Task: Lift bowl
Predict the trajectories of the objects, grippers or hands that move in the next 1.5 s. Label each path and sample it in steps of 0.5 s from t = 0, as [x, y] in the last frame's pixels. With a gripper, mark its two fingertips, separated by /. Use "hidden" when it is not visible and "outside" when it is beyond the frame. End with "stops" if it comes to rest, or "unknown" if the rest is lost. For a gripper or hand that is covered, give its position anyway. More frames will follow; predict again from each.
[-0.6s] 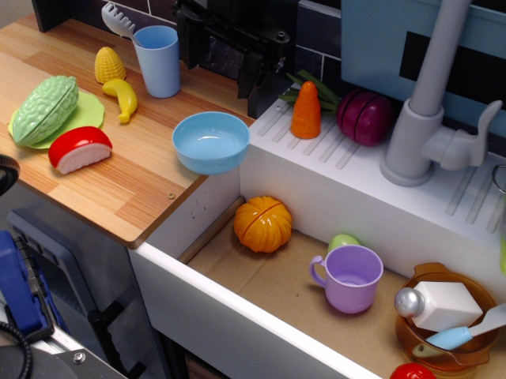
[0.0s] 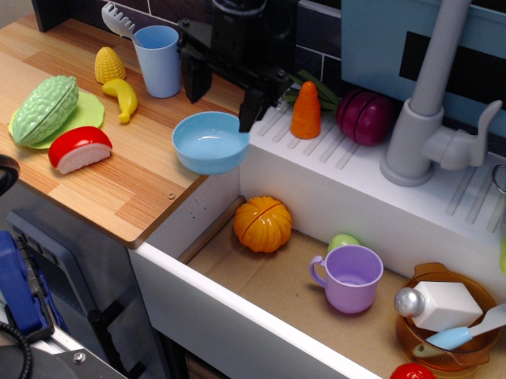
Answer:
light blue bowl: [211, 142] [211, 142] [211, 142] [199, 128]
black gripper: [192, 103]/[244, 132] [211, 134]/[257, 159] [213, 159]/[244, 175] [217, 138]/[230, 147]

